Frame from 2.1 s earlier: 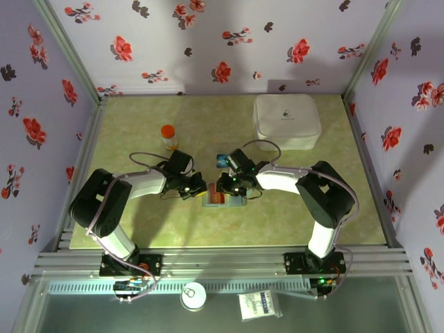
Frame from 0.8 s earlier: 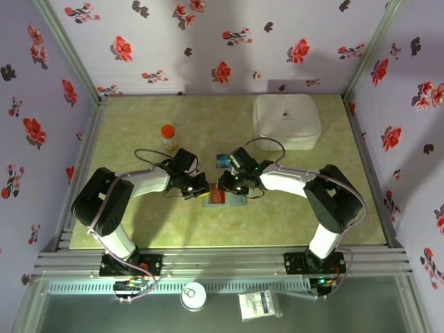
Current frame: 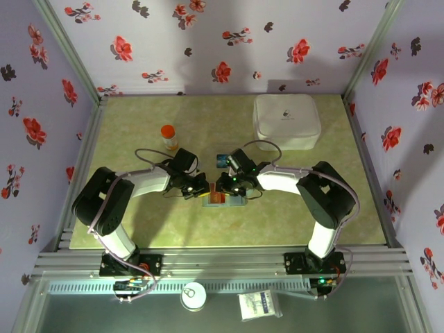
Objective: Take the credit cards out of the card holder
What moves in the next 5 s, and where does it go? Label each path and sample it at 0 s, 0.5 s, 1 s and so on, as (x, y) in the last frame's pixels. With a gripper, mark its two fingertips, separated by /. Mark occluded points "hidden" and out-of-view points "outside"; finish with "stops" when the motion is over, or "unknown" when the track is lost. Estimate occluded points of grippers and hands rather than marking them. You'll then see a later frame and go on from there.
red credit card: (217, 194) (218, 194) (219, 194) (219, 194) (219, 194) (219, 193) (219, 193) (219, 192) (222, 191) (230, 187) (236, 178)
robot's right gripper: (217, 190)/(222, 192) (220, 191)/(224, 192) (223, 191)/(228, 192) (224, 191)/(229, 192) (222, 191)/(227, 193) (223, 192)/(226, 193) (223, 191)/(225, 192) (222, 190)/(224, 190) (228, 189)/(229, 189) (236, 187)/(236, 187) (242, 177)/(242, 177)

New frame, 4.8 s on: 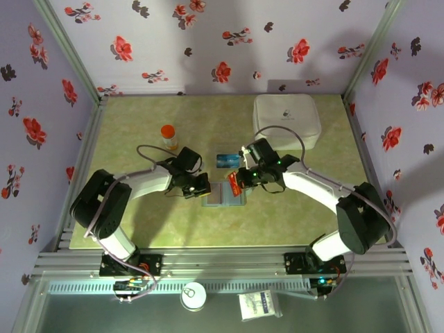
red credit card: (234, 184) (238, 170) (236, 155) (230, 144) (229, 145) (229, 149) stops
robot's left gripper: (210, 192)/(210, 192) (208, 189)/(208, 189) (198, 191)/(199, 191) (192, 193)/(193, 193) (189, 193)/(189, 193) (188, 193)/(189, 193) (188, 193)/(189, 193) (192, 191)/(192, 190) (200, 191)/(200, 191) (204, 191)/(204, 191) (204, 192)/(204, 192)
robot's right gripper: (238, 181)/(239, 181) (245, 168)/(245, 168) (238, 154)/(238, 154) (230, 140)/(230, 140) (231, 144)/(231, 144) (231, 143)/(232, 140) (228, 140)/(229, 138) (228, 144)/(231, 142) (223, 172)/(226, 172) (218, 183)/(221, 184) (215, 188)/(219, 189)

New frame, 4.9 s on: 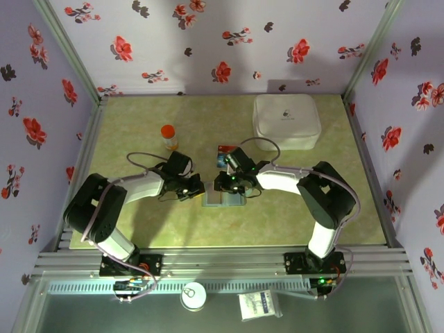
robot's left gripper: (204, 192)/(204, 192) (203, 193)/(203, 193) (203, 194)/(203, 194) (203, 194)/(203, 194) (203, 194)/(203, 194) (203, 187)/(203, 187) (209, 189)/(212, 188) (211, 191)/(215, 189) (212, 191)/(215, 190) (216, 185)/(219, 184) (225, 185)/(227, 184)
robot's right gripper: (216, 188)/(220, 189) (213, 190)/(218, 191) (214, 192)/(219, 193) (218, 192)/(222, 193) (220, 192)/(224, 193) (221, 192)/(225, 193) (221, 191)/(225, 193) (221, 191)/(225, 193) (221, 191)/(224, 192) (225, 185)/(228, 187) (239, 183)/(244, 185)

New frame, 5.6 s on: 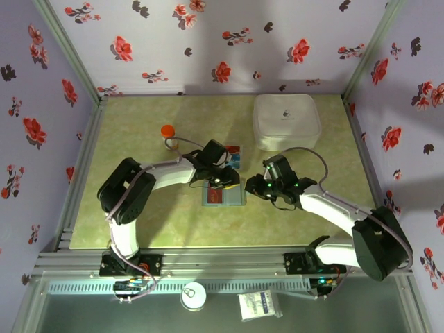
robot's left gripper: (235, 185)/(239, 184) (236, 183)/(240, 182) (220, 185)/(225, 183) (205, 187)/(209, 185) (207, 188)/(207, 188) (207, 191)/(207, 191) stops
robot's right gripper: (247, 187)/(252, 189) (246, 188)/(251, 190) (233, 188)/(238, 190) (219, 187)/(224, 189) (217, 187)/(222, 189) (217, 187)/(222, 189) (217, 188)/(222, 190) (215, 189)/(218, 190) (218, 190)/(222, 191) stops

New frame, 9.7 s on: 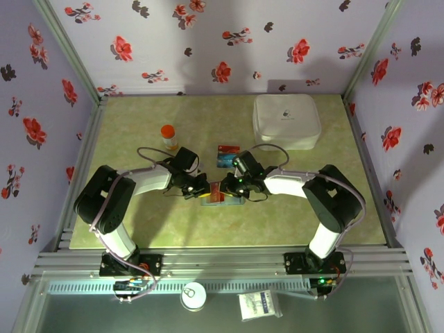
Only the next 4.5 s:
red credit card: (217, 192) (217, 192) (223, 191) (229, 191) (229, 190) (227, 190) (225, 190) (223, 190) (222, 191) (227, 182)
robot's right gripper: (221, 190)/(224, 191) (222, 191)/(224, 191) (228, 189)/(229, 190) (235, 188)/(236, 189) (233, 187)/(233, 187) (231, 186)/(232, 186) (229, 186)/(230, 186) (227, 187)/(228, 188) (225, 188)/(227, 188) (230, 183)/(230, 183)

